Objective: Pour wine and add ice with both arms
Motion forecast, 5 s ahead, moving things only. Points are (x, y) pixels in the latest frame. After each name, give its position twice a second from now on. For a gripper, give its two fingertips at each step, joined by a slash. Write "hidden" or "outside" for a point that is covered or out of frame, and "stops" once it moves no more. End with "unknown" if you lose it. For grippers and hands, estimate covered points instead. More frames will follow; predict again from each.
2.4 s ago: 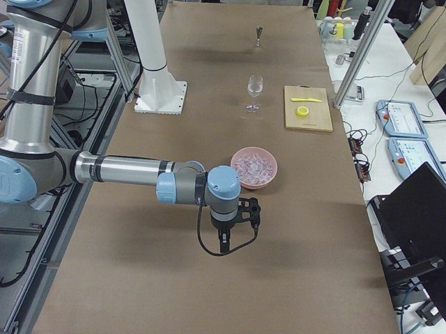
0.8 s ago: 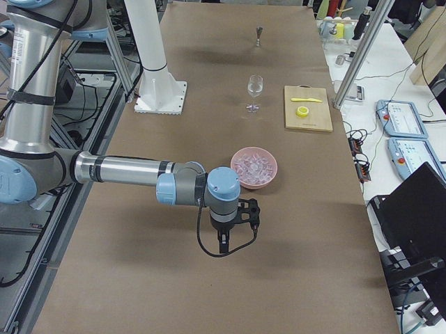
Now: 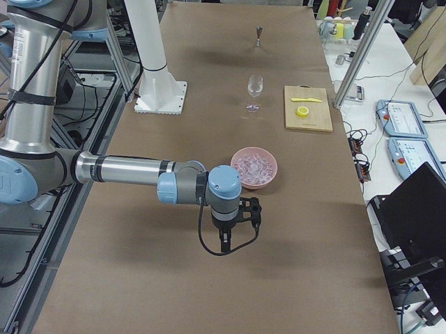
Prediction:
robot's left gripper: outside outside outside/(259, 0) (262, 11)/(261, 17) (263, 16)/(263, 22) (259, 19)/(259, 26) (254, 18)/(254, 25) (254, 23)/(254, 30) (256, 29)/(256, 36) (258, 31)/(258, 37) (259, 33)/(259, 40)

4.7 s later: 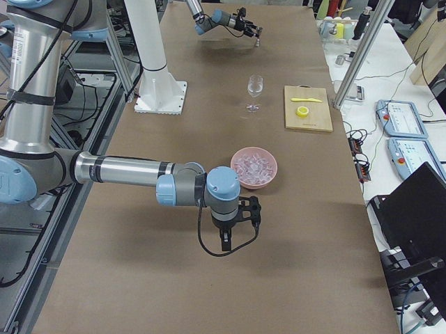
robot's left gripper: (258, 32)/(259, 38) (260, 35)/(260, 42) (259, 36)/(259, 42) (259, 37)/(259, 44) (259, 37)/(259, 43) (260, 37)/(260, 43) (261, 39)/(261, 42) (261, 40)/(261, 41) (262, 39)/(262, 40) (267, 37)/(266, 38) (268, 39)/(266, 41)

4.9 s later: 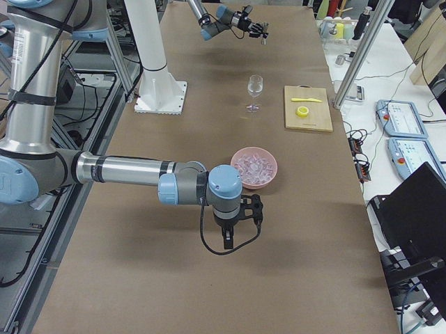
steel jigger: (265, 33) (261, 43) (255, 52) (252, 57) (252, 60) (252, 62) (253, 64) (254, 65) stops
robot's left gripper: (268, 37)/(267, 39) (264, 48)/(262, 50) (258, 60)/(255, 61) (253, 67)/(250, 68) (254, 68)/(250, 70) (254, 71)/(251, 72) stops
robot's right gripper: (227, 219)/(229, 244) (226, 219)/(228, 244) (225, 220)/(226, 245) (223, 222)/(224, 247) (223, 223)/(224, 248) (222, 224)/(223, 249) (222, 224)/(222, 250) stops

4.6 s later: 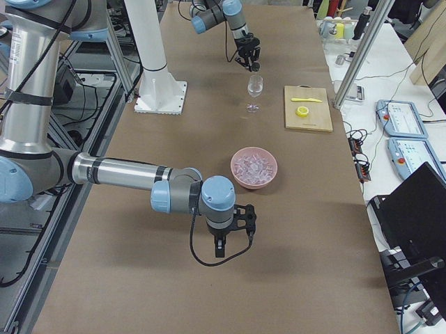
steel jigger: (254, 67) (254, 67) (254, 68) (254, 68) (252, 67) (252, 68) (253, 70) (253, 71) (257, 65) (267, 57) (273, 52)
robot's left gripper: (255, 71)/(251, 73) (255, 72)/(252, 74) (255, 72)/(252, 74) (255, 69)/(252, 71) (254, 67)/(251, 69) (254, 68)/(250, 70) (255, 71)/(251, 73) (255, 71)/(251, 73) (258, 65)/(254, 67) (267, 60)/(264, 62) (273, 57)/(269, 59)

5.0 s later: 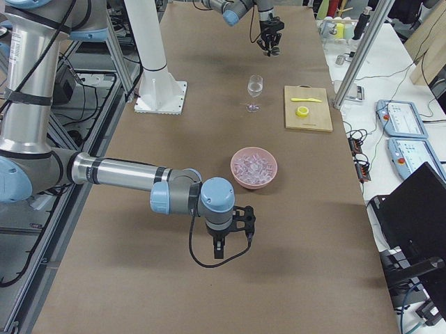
steel jigger: (273, 52) (273, 42) (273, 32) (273, 23) (272, 17) (269, 15) (267, 20) (265, 25) (263, 30) (262, 36) (261, 42)
robot's left gripper: (273, 57)/(269, 59) (273, 50)/(270, 51) (276, 38)/(274, 39) (273, 30)/(271, 31) (274, 23)/(273, 24) (270, 20)/(270, 21) (271, 20)/(271, 21) (267, 30)/(268, 31) (264, 33)/(265, 35) (263, 38)/(264, 40) (264, 46)/(264, 47)

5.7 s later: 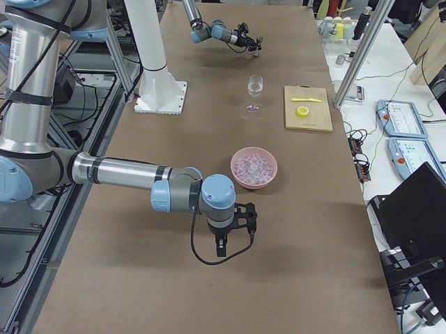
robot's left gripper: (260, 49)/(261, 51) (260, 49)/(260, 51) (259, 47)/(260, 52) (257, 44)/(259, 52) (258, 41)/(258, 49) (256, 33)/(255, 42) (257, 29)/(255, 38) (262, 21)/(258, 29) (263, 1)/(258, 10) outside/(248, 3) outside/(243, 1)
robot's right gripper: (222, 226)/(222, 251) (222, 226)/(223, 251) (222, 226)/(223, 251) (222, 225)/(223, 251) (222, 225)/(223, 251) (223, 225)/(223, 250) (226, 222)/(228, 248) (232, 216)/(236, 241) (235, 209)/(239, 233) (234, 209)/(239, 233) (237, 200)/(243, 224)

